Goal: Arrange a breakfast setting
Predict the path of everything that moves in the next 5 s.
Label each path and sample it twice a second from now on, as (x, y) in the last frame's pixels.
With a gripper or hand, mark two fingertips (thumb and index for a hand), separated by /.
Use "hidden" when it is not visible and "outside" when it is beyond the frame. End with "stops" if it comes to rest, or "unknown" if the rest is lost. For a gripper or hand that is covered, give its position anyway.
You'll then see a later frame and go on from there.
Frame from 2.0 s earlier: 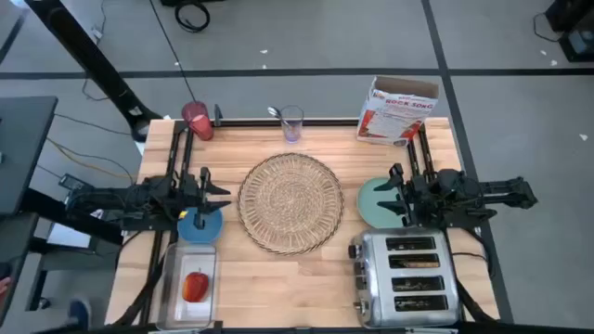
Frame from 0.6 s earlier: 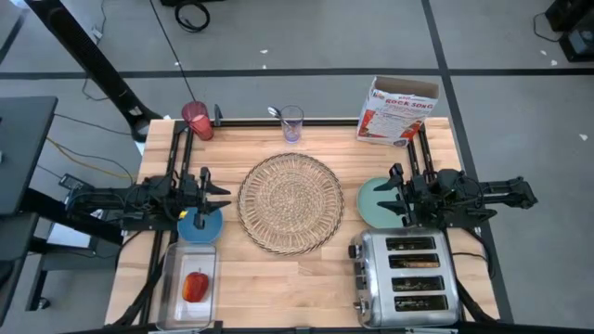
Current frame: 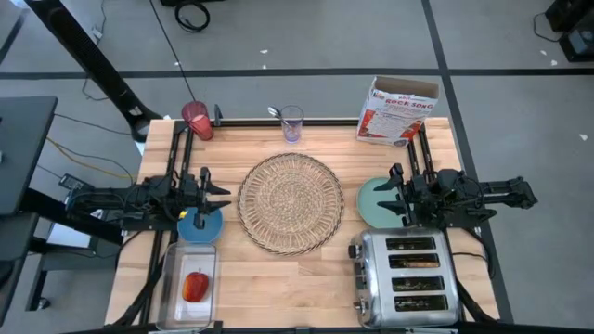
blue bowl: (200, 223) (200, 223) (200, 223) (200, 223) (200, 223) (200, 223) (199, 223) (199, 224) (200, 224) (239, 201) (288, 186)
robot's left gripper: (232, 194)/(232, 202) (229, 189)/(227, 197) (214, 167)/(210, 172) (234, 170)/(233, 175) (268, 190)/(268, 192) (242, 212)/(245, 214) (218, 227)/(230, 229) (216, 224)/(228, 226) (221, 230)/(223, 230) (250, 221)/(250, 221) (285, 209)/(285, 210)
robot's right gripper: (376, 202)/(373, 189) (376, 202)/(373, 189) (376, 202)/(373, 188) (376, 202)/(373, 188) (376, 202)/(373, 188) (378, 200)/(375, 186) (409, 184)/(398, 174) (393, 184)/(386, 174) (379, 178)/(375, 164) (365, 178)/(365, 165) (366, 187)/(369, 176)

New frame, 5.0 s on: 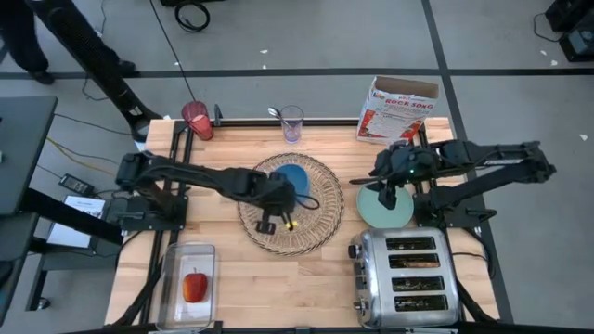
white and red cereal box: (396, 111) (396, 111) (396, 111) (396, 111) (396, 111) (396, 111) (396, 111) (395, 113) (394, 128) (382, 135) (371, 142)
hand on the left: outside outside outside outside outside (254, 14)/(251, 21) (273, 33)/(268, 40) (314, 42)/(309, 46) (324, 45)/(320, 51) (357, 64)/(352, 70) (390, 83)/(384, 89)
hand on the right: outside outside outside outside outside outside (299, 23)/(300, 31) (338, 35)/(338, 42) (355, 48)/(357, 55) (396, 58)/(398, 64) (437, 67)/(439, 73)
robot's left gripper: (285, 209)/(285, 210) (290, 210)/(290, 210) (289, 207)/(289, 209) (287, 202)/(285, 206) (283, 193)/(281, 204) (280, 188)/(281, 201) (281, 192)/(281, 207) (288, 157)/(288, 175) (311, 152)/(312, 172) (323, 147)/(328, 165) (336, 143)/(339, 161)
robot's right gripper: (366, 187)/(369, 176) (362, 181)/(366, 169) (356, 187)/(360, 174) (356, 187)/(361, 169) (377, 119)/(391, 103) (388, 103)/(396, 86) (383, 111)/(388, 99) (392, 115)/(392, 115) (394, 119)/(394, 119) (389, 132)/(389, 132) (386, 142)/(386, 142)

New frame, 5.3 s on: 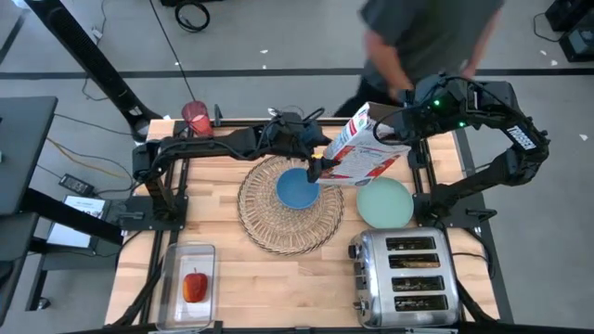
white and red cereal box: (364, 146) (361, 130) (359, 114) (328, 86) (273, 58) (265, 59) (288, 61) (297, 62) (305, 64) (326, 89) (352, 128)
hand on the right: (461, 73)/(463, 79) (497, 118)/(501, 123) (533, 162)/(540, 168) (555, 188)/(562, 195) outside (571, 273)/(580, 281) outside outside outside outside outside
robot's left gripper: (336, 144)/(340, 163) (336, 150)/(338, 164) (333, 143)/(335, 155) (306, 103)/(308, 119) (269, 73)/(271, 93) (283, 80)/(285, 100) (307, 87)/(309, 106) (309, 87)/(311, 107) (296, 90)/(298, 119) (233, 121)/(237, 140) (228, 139)/(239, 151)
robot's right gripper: (379, 139)/(379, 139) (375, 133)/(375, 133) (380, 118)/(381, 105) (427, 93)/(433, 64) (374, 109)/(377, 84) (347, 120)/(341, 87) (354, 110)/(348, 80) (354, 103)/(350, 80) (360, 102)/(357, 81) (383, 126)/(382, 108) (395, 152)/(396, 136)

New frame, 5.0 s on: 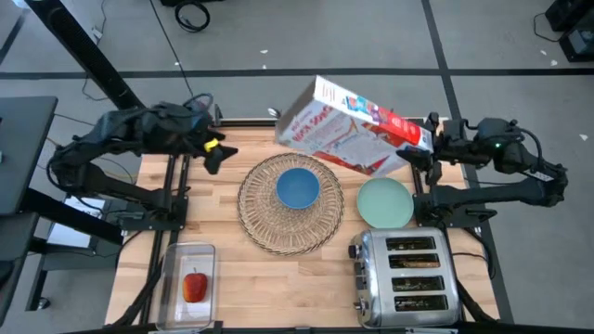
white and red cereal box: (352, 128) (364, 163) (361, 168) (352, 171) (343, 174) (340, 175) (337, 176) (336, 172) (348, 167) (346, 173) (345, 173)
robot's left gripper: (228, 139)/(239, 151) (255, 153)/(266, 164) (267, 167)/(276, 179) (266, 176)/(275, 189) (264, 176)/(273, 190) (263, 177)/(271, 191) (264, 176)/(272, 189) (262, 176)/(269, 188) (264, 173)/(271, 185) stops
robot's right gripper: (395, 152)/(396, 136) (401, 172)/(401, 156) (394, 173)/(395, 157) (384, 176)/(384, 159) (382, 174)/(380, 157) (380, 173)/(377, 156) (376, 171)/(373, 154) (376, 167)/(374, 151) (386, 168)/(384, 151) (386, 170)/(383, 154) (383, 170)/(380, 154)

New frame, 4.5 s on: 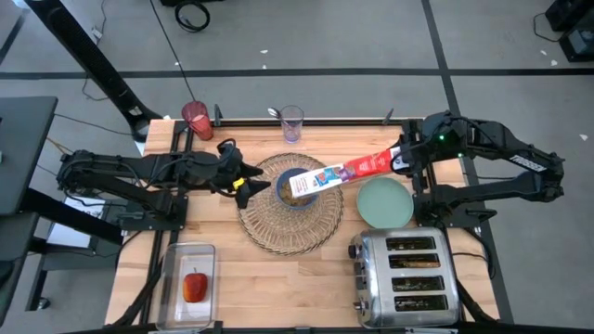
white and red cereal box: (346, 173) (345, 173) (344, 173) (345, 173) (347, 173) (350, 173) (355, 173) (361, 170) (367, 155) (392, 107) (399, 71)
robot's left gripper: (265, 172)/(271, 184) (265, 172)/(271, 183) (265, 172)/(271, 183) (265, 172)/(271, 183) (267, 171)/(272, 182) (268, 168)/(273, 179) (271, 160)/(274, 170) (270, 149)/(271, 160) (267, 136)/(267, 151) (263, 123)/(266, 141) (276, 124)/(280, 146)
robot's right gripper: (386, 170)/(383, 154) (383, 170)/(380, 154) (381, 172)/(378, 155) (384, 167)/(382, 151) (377, 164)/(375, 149) (387, 171)/(386, 156) (391, 174)/(390, 161) (395, 175)/(395, 162) (406, 169)/(405, 157) (428, 140)/(424, 128) (437, 110)/(430, 98)

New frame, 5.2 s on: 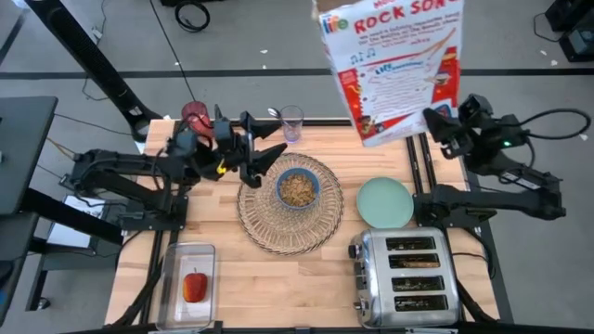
white and red cereal box: (394, 63) (385, 56) (350, 63) (332, 66) (311, 73) (296, 72) (310, 100) (313, 104) (324, 104) (352, 108) (368, 118)
robot's left gripper: (285, 122)/(288, 144) (298, 109)/(299, 133) (310, 97)/(312, 117) (314, 107)/(312, 126) (310, 95)/(312, 108) (300, 89)/(301, 99) (303, 118)/(303, 130) (306, 123)/(306, 136) (296, 124)/(297, 140) (248, 153)/(255, 167) (248, 162)/(257, 175)
robot's right gripper: (424, 105)/(418, 93) (409, 97)/(403, 85) (383, 104)/(378, 92) (376, 101)/(372, 89) (352, 109)/(351, 97) (353, 122)/(354, 102) (347, 127)/(348, 99) (333, 134)/(331, 115) (341, 124)/(341, 120) (374, 121)/(375, 119) (381, 134)/(383, 133)

